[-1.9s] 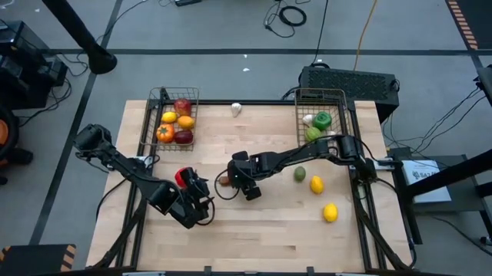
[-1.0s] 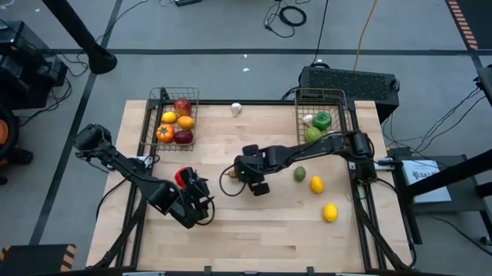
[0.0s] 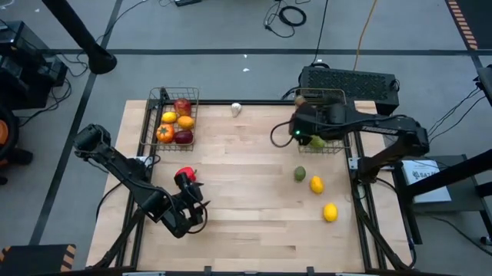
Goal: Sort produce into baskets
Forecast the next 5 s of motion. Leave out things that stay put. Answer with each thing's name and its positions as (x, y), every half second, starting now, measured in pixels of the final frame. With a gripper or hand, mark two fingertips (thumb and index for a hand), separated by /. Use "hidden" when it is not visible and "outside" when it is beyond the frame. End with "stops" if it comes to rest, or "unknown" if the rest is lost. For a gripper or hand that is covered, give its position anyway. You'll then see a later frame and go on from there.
brown sweet potato: (304, 105) (314, 113) hidden hidden (315, 130) stops
robot's left gripper: (204, 185)/(210, 201) (204, 180)/(211, 197) (204, 180)/(210, 197) (202, 181)/(209, 198) (195, 191)/(200, 208) (173, 180)/(181, 197) (166, 178)/(174, 192) (168, 181)/(176, 196) (167, 181)/(176, 194) (169, 178)/(176, 189) (173, 175)/(180, 187)
robot's right gripper: (308, 117)/(313, 112) (317, 124)/(322, 120) (319, 129)/(324, 125) (313, 125)/(324, 117) (264, 176)/(268, 162) (226, 196)/(227, 181) (206, 172)/(207, 159) (202, 169)/(201, 159) (200, 170)/(199, 161) (199, 172)/(199, 163) (199, 174)/(198, 165)

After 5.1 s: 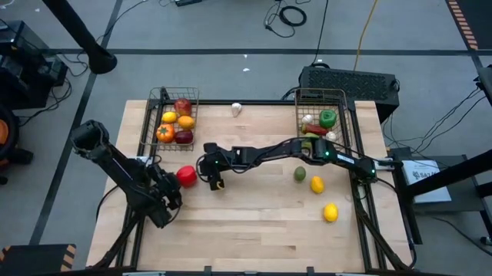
robot's left gripper: (173, 173)/(180, 185) (176, 172)/(183, 183) (178, 172)/(185, 184) (179, 171)/(184, 184) (180, 170)/(185, 183) (181, 169)/(185, 182) (182, 170)/(186, 183) (181, 172)/(187, 185) (167, 167)/(175, 179) (165, 164)/(172, 172) (169, 164)/(174, 170)

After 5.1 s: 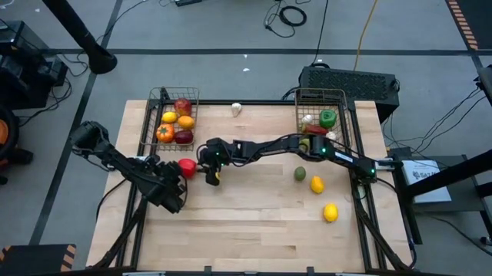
red bell pepper: (187, 168) (189, 168) (190, 168) (190, 168) (191, 167) (192, 166) (216, 158) (262, 130) (299, 98) (306, 103) (307, 106)
robot's left gripper: (169, 164)/(174, 170) (174, 166)/(178, 172) (174, 166)/(179, 172) (174, 166)/(179, 172) (174, 166)/(179, 172) (172, 164)/(177, 170) (179, 158)/(184, 165) (186, 155)/(191, 162) (200, 157)/(204, 165) (203, 154)/(206, 162) (208, 153)/(211, 162)
robot's right gripper: (197, 170)/(197, 164) (199, 169)/(199, 164) (198, 169)/(199, 169) (199, 171)/(199, 166) (199, 169)/(199, 167) (202, 167)/(202, 167) (223, 162)/(223, 162) (277, 129)/(277, 129) (314, 98)/(315, 98) (326, 107)/(326, 106) (322, 108)/(324, 104)

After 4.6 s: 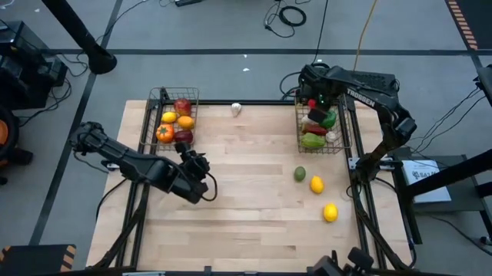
robot's left gripper: (204, 153)/(208, 161) (208, 153)/(211, 161) (211, 148)/(214, 157) (223, 152)/(226, 161) (222, 149)/(225, 157) (229, 152)/(232, 160) (224, 138)/(229, 145) (230, 116)/(237, 121) (238, 105)/(245, 107) (237, 107)/(244, 109) (231, 108)/(244, 113)
robot's right gripper: (324, 107)/(325, 105) (320, 109)/(323, 105) (303, 115)/(307, 110) (285, 151)/(287, 145) (281, 158)/(283, 152) (281, 157)/(283, 150) (271, 145)/(273, 139) (274, 143)/(276, 137) (280, 143)/(282, 136) (285, 148)/(288, 142) (285, 153)/(287, 146)

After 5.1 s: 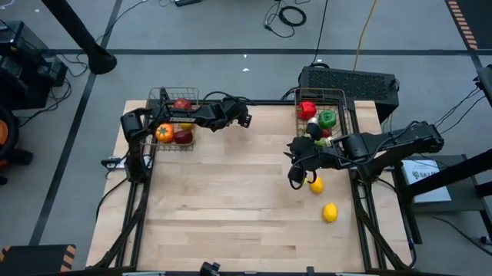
human hand: outside outside outside outside outside outside (267, 274)/(274, 263) (255, 263)/(261, 246) (249, 253)/(254, 234) (248, 250)/(255, 232) (249, 248)/(256, 234)
robot's left gripper: (230, 108)/(242, 113) (227, 110)/(239, 115) (228, 112)/(241, 117) (227, 112)/(239, 116) (227, 111)/(239, 115) (220, 112)/(231, 121) (197, 99)/(210, 111) (185, 105)/(197, 116) (184, 105)/(196, 116) (186, 103)/(199, 114) (188, 101)/(201, 112)
robot's right gripper: (284, 153)/(287, 146) (283, 152)/(285, 146) (283, 152)/(285, 146) (283, 152)/(285, 146) (283, 151)/(285, 144) (276, 137)/(279, 131) (251, 102)/(254, 96) (239, 103)/(239, 94) (240, 110)/(239, 98) (234, 106)/(236, 95) (234, 107)/(236, 97)

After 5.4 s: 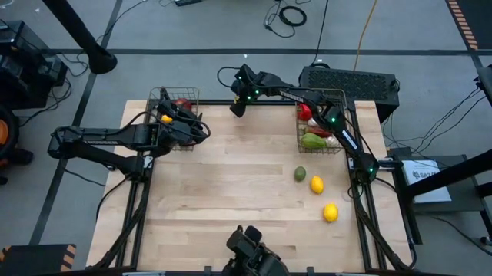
robot's left gripper: (189, 101)/(202, 113) (193, 102)/(205, 113) (196, 101)/(208, 110) (212, 100)/(222, 110) (222, 103)/(232, 112) (231, 109)/(241, 117) (228, 116)/(239, 121) (228, 113)/(239, 119) (229, 111)/(240, 117) (231, 112)/(239, 116) (231, 116)/(238, 119)
robot's right gripper: (233, 108)/(238, 101) (241, 105)/(248, 98) (242, 111)/(250, 103) (268, 118)/(274, 108) (272, 105)/(280, 95) (276, 110)/(285, 100) (273, 122)/(281, 110) (272, 122)/(279, 111) stops

